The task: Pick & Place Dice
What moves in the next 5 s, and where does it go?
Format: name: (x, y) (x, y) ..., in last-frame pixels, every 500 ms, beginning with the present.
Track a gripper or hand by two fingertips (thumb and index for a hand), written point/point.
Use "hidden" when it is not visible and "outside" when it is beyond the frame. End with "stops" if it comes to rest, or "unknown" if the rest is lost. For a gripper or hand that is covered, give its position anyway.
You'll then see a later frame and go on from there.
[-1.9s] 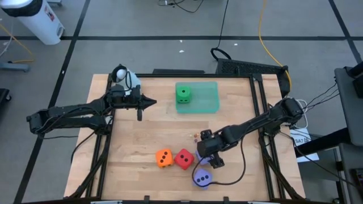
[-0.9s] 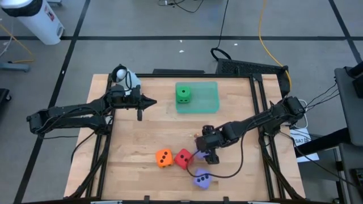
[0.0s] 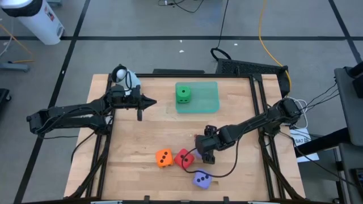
purple die: (201, 152) (201, 154) (201, 152) (200, 151) (200, 150) hidden hidden (198, 147) (199, 118) (198, 96) (195, 93)
robot's right gripper: (203, 157)/(204, 141) (205, 159)/(204, 144) (205, 154)/(203, 138) (206, 149)/(205, 133) (203, 153)/(201, 138) (201, 158)/(202, 142) (201, 159)/(201, 144) (200, 156)/(201, 143) (200, 124)/(203, 111) (200, 102)/(202, 90) (198, 98)/(198, 87)

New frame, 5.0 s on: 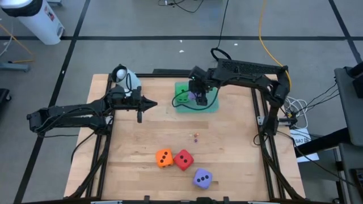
robot's right gripper: (198, 98)/(198, 87) (199, 93)/(200, 81) (196, 98)/(197, 86) (195, 98)/(195, 86) (194, 97)/(194, 84) (196, 86)/(197, 72) (214, 67)/(216, 63) (228, 95)/(228, 94) (213, 132)/(213, 132) (210, 154)/(209, 150) (204, 177)/(198, 160)

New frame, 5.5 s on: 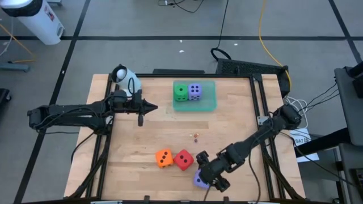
purple die: (202, 178) (201, 180) (200, 182) (203, 171) (207, 157) hidden hidden (219, 134) stops
robot's left gripper: (158, 107)/(158, 108) (158, 109)/(158, 110) (158, 110)/(159, 110) (159, 114)/(159, 115) stops
robot's right gripper: (210, 186)/(199, 171) (209, 184)/(198, 171) (205, 187)/(194, 173) (206, 175)/(201, 160) (207, 160)/(206, 144) (203, 148)/(203, 132) (208, 126)/(215, 113) (213, 128)/(222, 117) (217, 139)/(215, 123) stops

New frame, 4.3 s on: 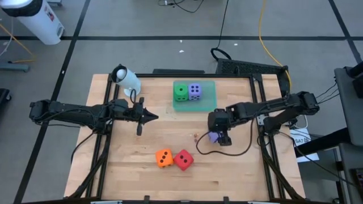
purple die: (216, 134) (216, 135) (216, 135) (216, 135) (213, 132) (211, 124) (221, 116) (227, 115) (227, 115) (227, 116) (227, 109)
robot's right gripper: (216, 139)/(214, 125) (218, 138)/(215, 123) (218, 140)/(215, 125) (217, 140)/(214, 126) (214, 138)/(213, 126) (214, 128)/(211, 115) (230, 121)/(228, 106) (235, 122)/(233, 108) (234, 124)/(232, 110) (233, 124)/(232, 111) (232, 119)/(232, 106)

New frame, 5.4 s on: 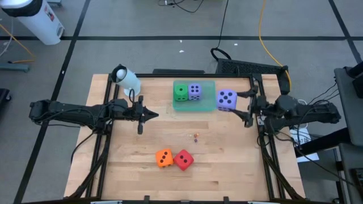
purple die: (226, 100) (225, 79) (215, 85) (209, 89) (208, 89) (207, 89) (206, 89) (207, 92) stops
human hand: outside outside outside outside (222, 203)/(230, 198) (221, 203)/(229, 197) (219, 203)/(228, 197) (217, 203)/(229, 198) (212, 201)/(228, 195) (211, 200)/(226, 192) (214, 203)/(226, 195)
robot's right gripper: (231, 107)/(234, 93) (226, 85)/(233, 72) (215, 91)/(218, 79) (210, 92)/(211, 81) (206, 91)/(207, 80) (203, 90)/(203, 79) (205, 91)/(205, 80) (207, 96)/(207, 86) (207, 98)/(207, 88) (207, 97)/(207, 85) (206, 97)/(205, 83)

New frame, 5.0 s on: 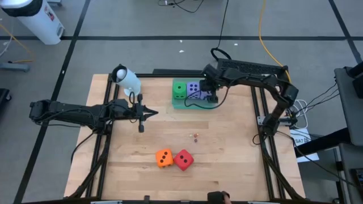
robot's right gripper: (206, 96)/(205, 83) (202, 80)/(204, 71) (206, 87)/(206, 87) (204, 91)/(204, 91) (207, 90)/(207, 90) (219, 82)/(219, 82) (230, 93)/(230, 93) (230, 92)/(230, 92) (228, 104)/(228, 104) (227, 107)/(227, 107) (226, 106)/(226, 106)

